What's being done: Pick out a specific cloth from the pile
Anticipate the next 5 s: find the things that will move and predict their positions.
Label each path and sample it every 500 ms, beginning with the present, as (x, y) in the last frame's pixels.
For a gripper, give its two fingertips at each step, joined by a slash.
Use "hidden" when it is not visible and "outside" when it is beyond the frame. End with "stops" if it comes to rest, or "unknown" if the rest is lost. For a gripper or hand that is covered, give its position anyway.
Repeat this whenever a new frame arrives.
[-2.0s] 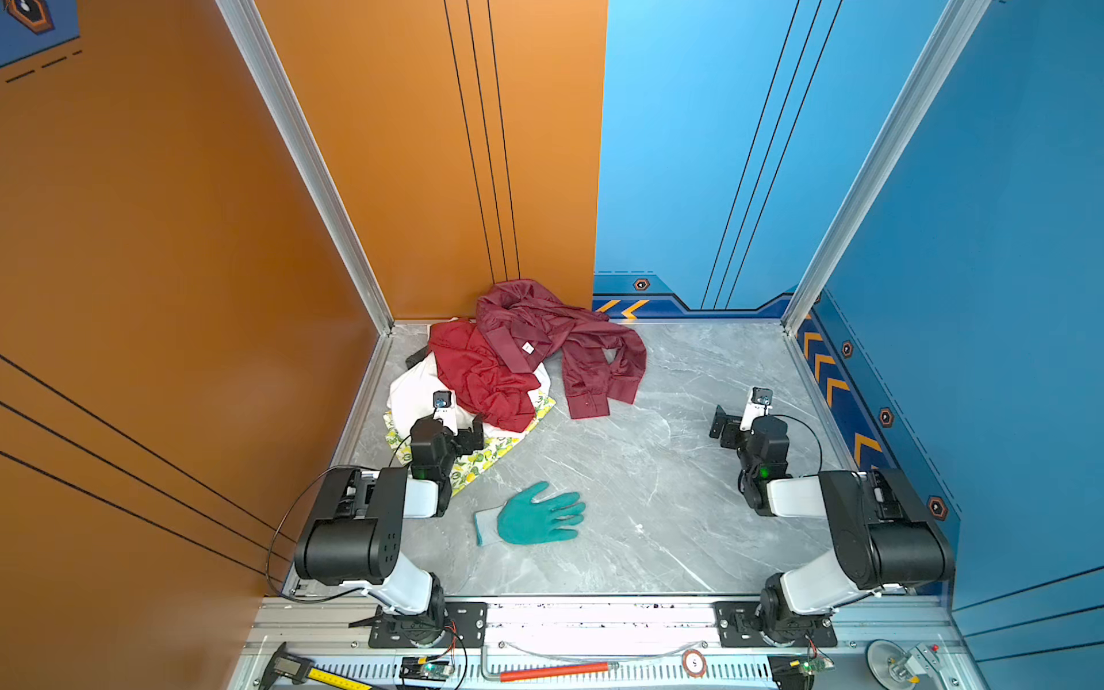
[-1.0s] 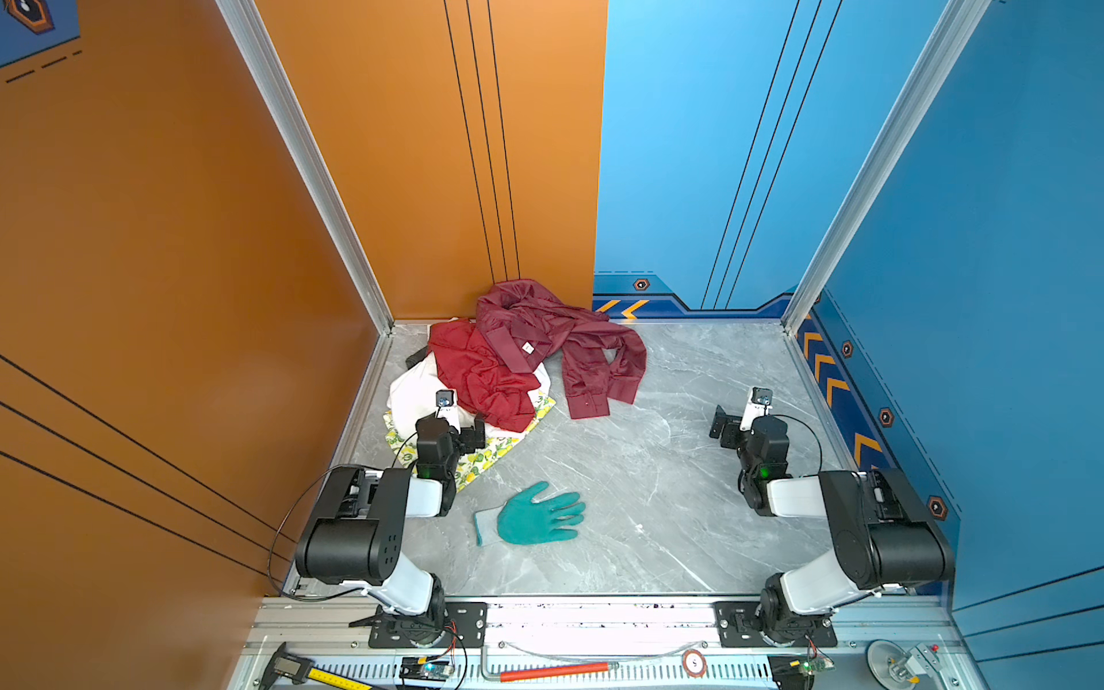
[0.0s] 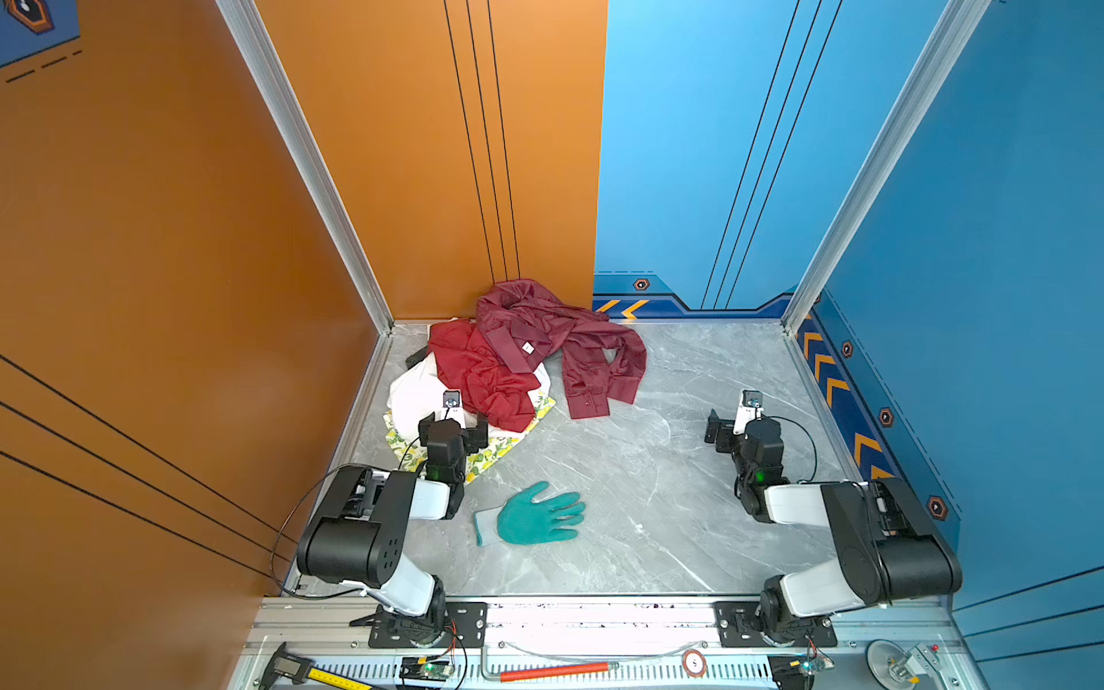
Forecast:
robot's left gripper: (437, 414)/(478, 414) (434, 386)/(480, 386) (387, 383)/(434, 367) (383, 413)/(415, 386) (399, 431)/(420, 400) (410, 440)/(427, 411) (420, 449)/(436, 421) (423, 432)/(433, 413) (433, 421)/(443, 404) (440, 398)/(440, 397) (422, 354)/(423, 353)
robot's right gripper: (712, 412)/(756, 415) (705, 397)/(751, 396) (711, 379)/(758, 384) (641, 395)/(683, 389) (603, 406)/(641, 391) (591, 413)/(628, 394) (571, 434)/(605, 407) (569, 441)/(601, 411) (570, 440)/(602, 410) stops

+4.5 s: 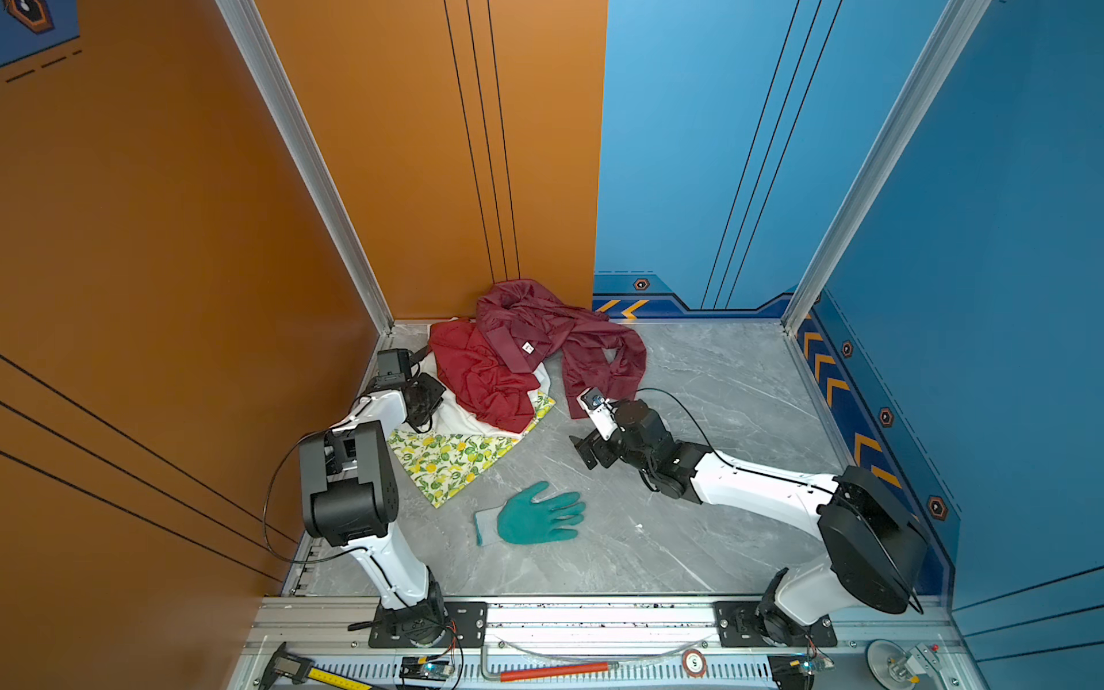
white cloth: (455, 400) (441, 385) (427, 369) (413, 353) (441, 318) (505, 324) (540, 339) (554, 352) (557, 354) (576, 342) (631, 320)
robot's left gripper: (440, 398)/(440, 397) (422, 354)/(423, 353) (404, 317)/(404, 316) (393, 268)/(394, 267) (420, 212)/(421, 211) (513, 220)/(514, 219) (558, 268)/(559, 267) (573, 293)/(574, 293) (552, 305)/(553, 305) (522, 327)/(551, 323) (521, 346)/(554, 347)
robot's right gripper: (572, 438)/(604, 408) (576, 433)/(609, 405) (577, 431)/(611, 403) (570, 419)/(606, 392) (546, 373)/(584, 349) (533, 344)/(569, 319) (541, 336)/(577, 313) (551, 318)/(575, 305) (568, 313)/(569, 312) (604, 294)/(606, 293) (674, 265)/(676, 265)

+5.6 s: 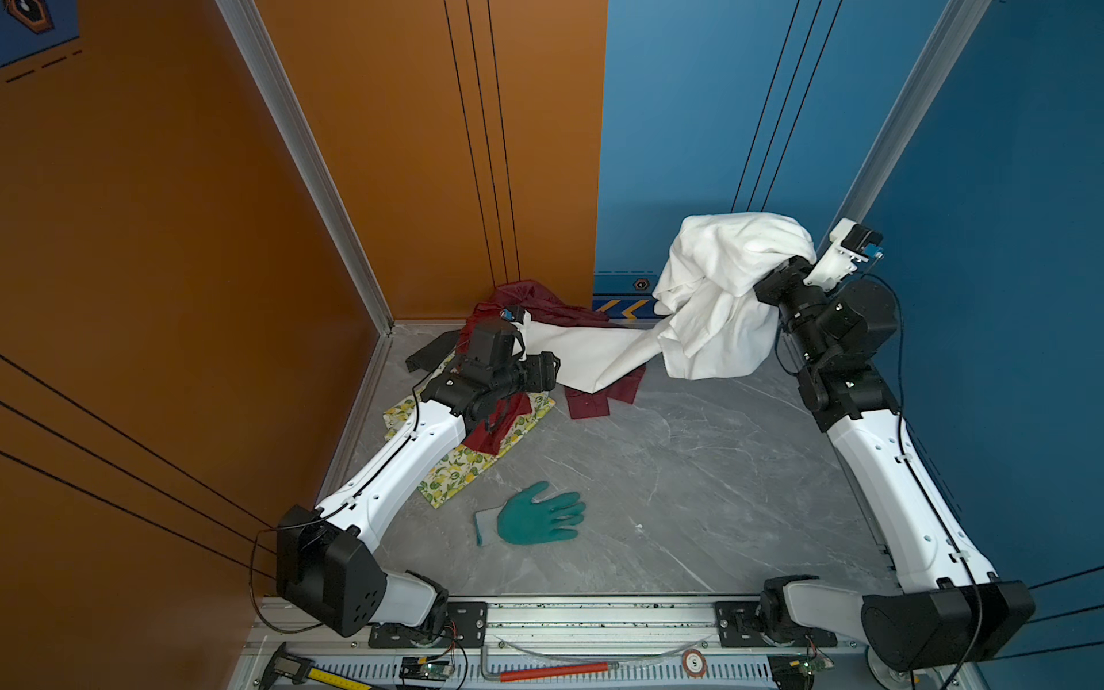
white cloth: (707, 305) (796, 331) (803, 353) (784, 400) (769, 442) (758, 451) (759, 445) (759, 436) stops
robot's left gripper: (527, 363)/(560, 363) (558, 358)/(590, 366) (558, 369)/(590, 379) (550, 370)/(582, 380) (548, 371)/(579, 380) (539, 367)/(571, 374) (531, 360)/(563, 366) (521, 357)/(553, 362) (515, 358)/(548, 363) (502, 355)/(543, 363) (486, 358)/(530, 364)
robot's right gripper: (772, 243)/(774, 244) (873, 261)/(875, 262) (840, 279)/(842, 281) (814, 351)/(816, 353) (794, 402)/(796, 403) (772, 411)/(773, 412) (758, 409)/(760, 410) (753, 402)/(755, 403) (742, 396)/(758, 402) (745, 367)/(777, 379) (747, 341)/(794, 354)

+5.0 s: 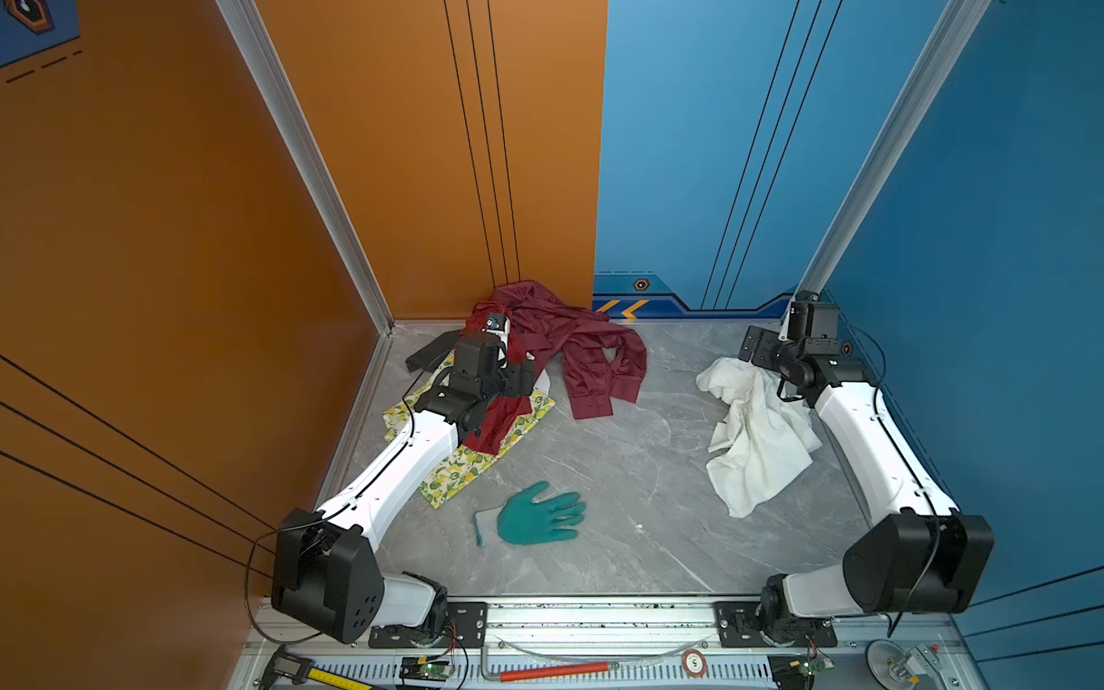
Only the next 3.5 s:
robot's left gripper: (486, 358)/(530, 364) (439, 362)/(484, 356) (400, 394)/(444, 376) (403, 416)/(446, 403) (421, 421)/(463, 416) stops
robot's right gripper: (747, 341)/(794, 354) (746, 351)/(797, 358) (736, 366)/(786, 370) (730, 380)/(779, 385) (719, 416)/(765, 420) (720, 418)/(763, 423) (719, 411)/(761, 416) (716, 411)/(759, 415)

